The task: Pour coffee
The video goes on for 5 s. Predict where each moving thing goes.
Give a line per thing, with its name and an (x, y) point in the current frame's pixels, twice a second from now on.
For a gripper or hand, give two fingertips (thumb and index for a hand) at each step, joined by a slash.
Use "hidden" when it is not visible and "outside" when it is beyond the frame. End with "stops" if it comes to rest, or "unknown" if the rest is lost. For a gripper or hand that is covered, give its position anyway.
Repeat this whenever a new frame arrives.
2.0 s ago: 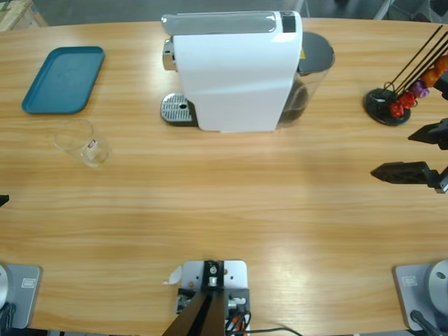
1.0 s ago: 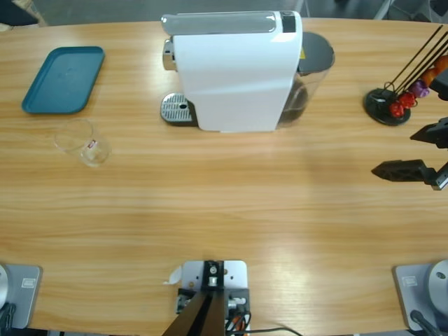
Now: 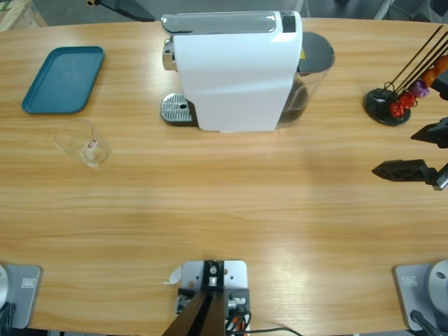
silver coffee machine lever: (218, 23) (218, 23) (218, 23) (218, 23) (218, 23) (218, 23) (219, 23) (259, 7) (270, 3) stops
robot's left gripper: (134, 8)/outside (140, 10)/outside (148, 15)/(154, 2) (150, 16)/(152, 11) (150, 12)/(150, 12) (147, 11)/(147, 11) (146, 4)/(146, 4) outside outside (2, 46)/(23, 93) (14, 48)/(32, 98)
robot's right gripper: (390, 172)/(430, 139) (390, 172)/(430, 139) (390, 172)/(429, 139) (389, 172)/(429, 139) (389, 173)/(429, 140) (389, 173)/(429, 140) (389, 174)/(429, 141) (388, 174)/(428, 141) outside outside outside

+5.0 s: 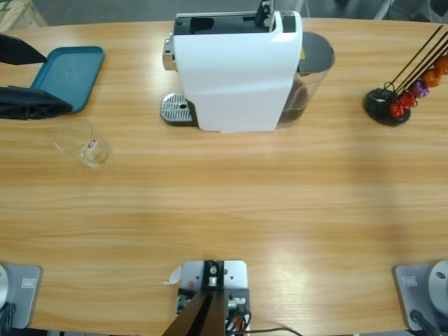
blue coffee capsule: hidden hidden hidden hidden hidden hidden hidden hidden (158, 1) (173, 2) (184, 5)
orange coffee capsule: (442, 64) (442, 64) (442, 64) (418, 88) (388, 118) (357, 147) stops
robot's left gripper: (14, 48)/(32, 98) (25, 52)/(43, 102) (25, 52)/(43, 102) (27, 54)/(46, 102) (30, 57)/(48, 104) (31, 58)/(49, 106) (32, 75)/(49, 123) outside outside stops
robot's right gripper: outside outside outside outside outside outside outside outside outside (189, 7)/outside (207, 7)/outside

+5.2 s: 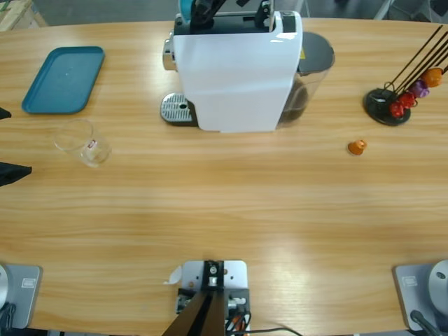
silver coffee machine lever: (270, 3) (270, 3) (270, 3) (270, 3) (270, 3) (269, 3) (263, 3) (247, 5) (230, 10) (220, 19) (218, 23)
blue coffee capsule: (187, 8) (194, 15) hidden hidden hidden hidden hidden hidden hidden hidden hidden
robot's right gripper: (207, 12)/(210, 3) (210, 34)/outside (206, 36)/outside (190, 18)/outside outside outside outside outside (177, 6)/(177, 6) (177, 15)/(177, 15) (183, 34)/(183, 34)

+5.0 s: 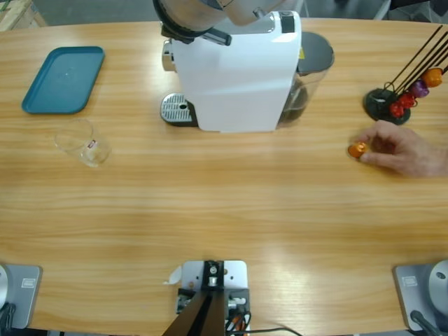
clear glass cup: (83, 143) (83, 143) (83, 143) (83, 143) (82, 142) (80, 138) (80, 138) (80, 138) (91, 131) (106, 119) (122, 90)
orange coffee capsule: (357, 149) hidden hidden (444, 64) hidden hidden hidden (442, 64) stops
human hand: (361, 158)/(355, 140) outside (436, 48)/(426, 37) (436, 65)/(421, 59) (437, 65)/(424, 57) (441, 51)/(428, 42) outside outside outside outside outside
robot's left gripper: outside outside outside (15, 124)/(51, 148) (36, 127)/(73, 148) (42, 125)/(75, 141) (50, 122)/(83, 140) (56, 118)/(85, 132) (63, 121)/(82, 132) (91, 102)/(91, 102) (114, 74)/(114, 74)
robot's right gripper: (183, 34)/(183, 34) (169, 29)/(234, 14) (316, 45)/(382, 27) (374, 206)/(406, 164) (369, 185)/(402, 149) (348, 181)/(382, 145) (347, 183)/(381, 146) (347, 184)/(380, 147) (346, 184)/(379, 147) (344, 183)/(377, 148) (346, 174)/(379, 145)

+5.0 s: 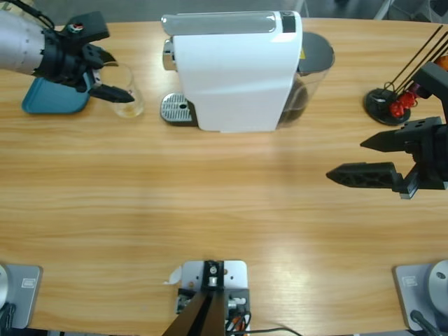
clear glass cup: (120, 89) (140, 91) (150, 90) (161, 91) (166, 92) stops
robot's left gripper: (111, 74)/(111, 74) (133, 83)/(133, 83) (145, 72)/(145, 72) (156, 78)/(156, 78) (159, 57)/(164, 94) (160, 56)/(165, 96) (137, 33)/(146, 75) (33, 52)/(60, 77) (26, 105)/(51, 126) (41, 112)/(67, 131) (43, 112)/(68, 131)
robot's right gripper: (346, 175)/(380, 145) (342, 173)/(374, 145) (339, 173)/(372, 147) (339, 172)/(372, 146) (339, 172)/(372, 146) (338, 173)/(371, 146) (338, 173)/(371, 147) (399, 4)/(399, 4) outside outside outside

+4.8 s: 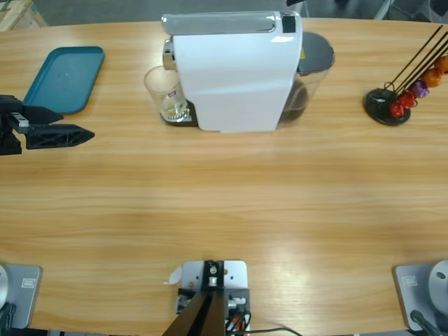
robot's left gripper: (42, 112)/(68, 131) (43, 112)/(68, 131) (43, 112)/(68, 131) (12, 124)/(29, 154) outside outside (18, 98)/(43, 137) (22, 104)/(47, 145) (21, 113)/(42, 159) (19, 105)/(41, 150) (18, 103)/(36, 152)
robot's right gripper: outside (301, 5)/(301, 5) outside (336, 17)/(377, 9) (376, 184)/(401, 141) (388, 195)/(414, 157) (406, 184)/(436, 135) (411, 174)/(446, 126) (407, 175)/(441, 127) stops

